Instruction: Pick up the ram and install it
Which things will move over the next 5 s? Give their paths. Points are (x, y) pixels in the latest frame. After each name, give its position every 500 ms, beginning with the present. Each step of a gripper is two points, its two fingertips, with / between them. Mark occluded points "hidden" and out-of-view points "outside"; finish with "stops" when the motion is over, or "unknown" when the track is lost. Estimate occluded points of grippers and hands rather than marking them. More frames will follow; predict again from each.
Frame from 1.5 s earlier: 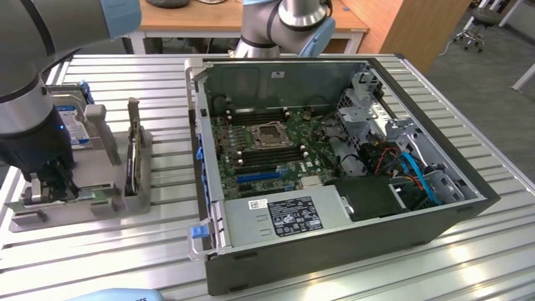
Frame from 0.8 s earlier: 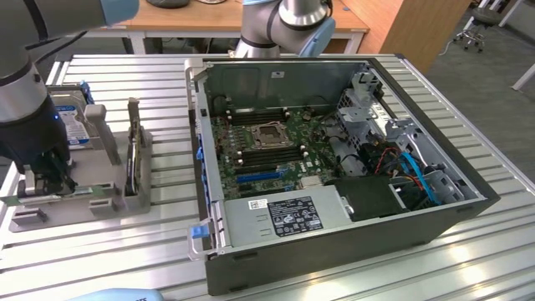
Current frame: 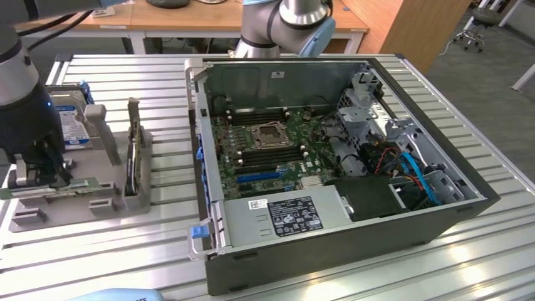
green RAM stick: (47, 189) (43, 184) (40, 180) (36, 175) (33, 170) (28, 165) (24, 158) (19, 152) (14, 145) (10, 140) (7, 137)
black robot gripper: (59, 186)/(59, 181) (56, 181)/(56, 177) (53, 176)/(53, 172) (50, 172)/(50, 168) (46, 167)/(46, 163) (42, 162)/(42, 157) (37, 155)/(37, 151) (32, 148)/(32, 144) (27, 141)/(27, 137) (22, 136)/(22, 131) (20, 132)/(20, 128)

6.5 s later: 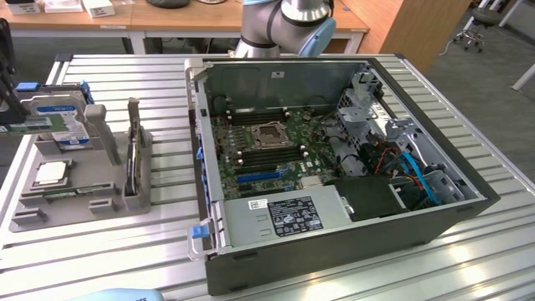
green RAM stick: (1, 128) (8, 127) (16, 126) (23, 125) (35, 124) (49, 124) (62, 122) (77, 121) (94, 120) (110, 119) (124, 118)
black robot gripper: (13, 122)/(13, 118) (21, 122)/(21, 117) (29, 121)/(30, 117) (37, 121)/(38, 116) (49, 120)/(50, 116) (64, 119)/(65, 114) (79, 117)/(80, 113) (95, 117)/(96, 112) (112, 115)/(113, 111) (127, 115)/(128, 110) (142, 114)/(143, 110)

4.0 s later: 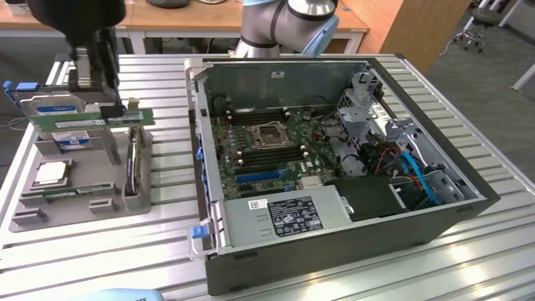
green RAM stick: (94, 120) (110, 119) (124, 118) (139, 118) (156, 117) (171, 116) (185, 114) (197, 113) (208, 113) (218, 112) (227, 112)
black robot gripper: (112, 115)/(113, 111) (127, 115)/(128, 110) (142, 114)/(143, 110) (158, 113)/(158, 109) (174, 112)/(174, 108) (190, 111)/(190, 107) (204, 110)/(204, 106) (216, 110)/(216, 105) (227, 109)/(227, 105) (237, 109)/(237, 104) (246, 108)/(245, 104)

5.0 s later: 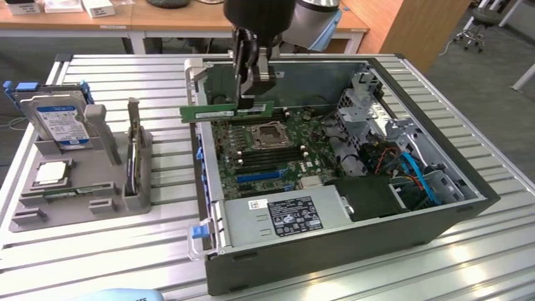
green RAM stick: (227, 112) (235, 111) (243, 111) (252, 110) (262, 109) (274, 109) (282, 108) (289, 108) (295, 108) (293, 105) (292, 102)
black robot gripper: (246, 108)/(245, 104) (254, 107)/(253, 103) (262, 106)/(261, 102) (271, 106)/(270, 102) (282, 105)/(281, 101) (293, 105)/(292, 101) (301, 104)/(300, 100) (308, 104)/(307, 100) (314, 104)/(313, 100) (312, 101)/(311, 97) (310, 98)/(309, 94)

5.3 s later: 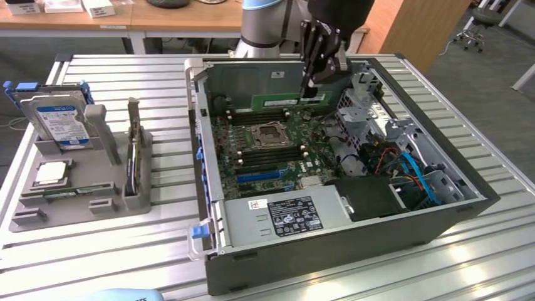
green RAM stick: (291, 100) (288, 96) (286, 92) (286, 89) (288, 89) (291, 89) (294, 89) (294, 90) (293, 94) (292, 98) (291, 100)
black robot gripper: (309, 96)/(308, 92) (307, 92)/(305, 88) (304, 88)/(303, 84) (303, 85)/(301, 81) (305, 84)/(303, 80) (308, 84)/(306, 80) (310, 84)/(309, 80) (310, 86)/(308, 82) (309, 90)/(307, 86) (308, 94)/(306, 90) (307, 97)/(305, 93)

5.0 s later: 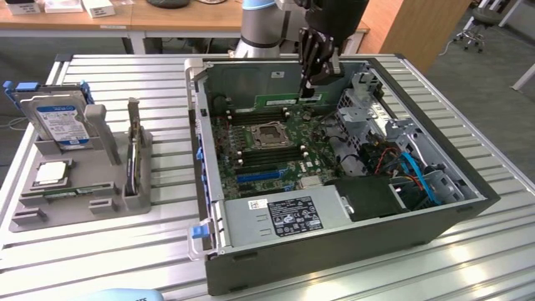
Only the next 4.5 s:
green RAM stick: (291, 100) (290, 101) (289, 103) (288, 104) (288, 105) (288, 105) (287, 105) (287, 107) stops
black robot gripper: (307, 97)/(305, 93) (306, 98)/(304, 94) (305, 99)/(303, 95) (304, 100)/(302, 96) (303, 101)/(302, 97) (303, 101)/(302, 97) (303, 102)/(301, 98) (302, 103)/(301, 99) (302, 105)/(301, 101) (301, 107)/(300, 103)

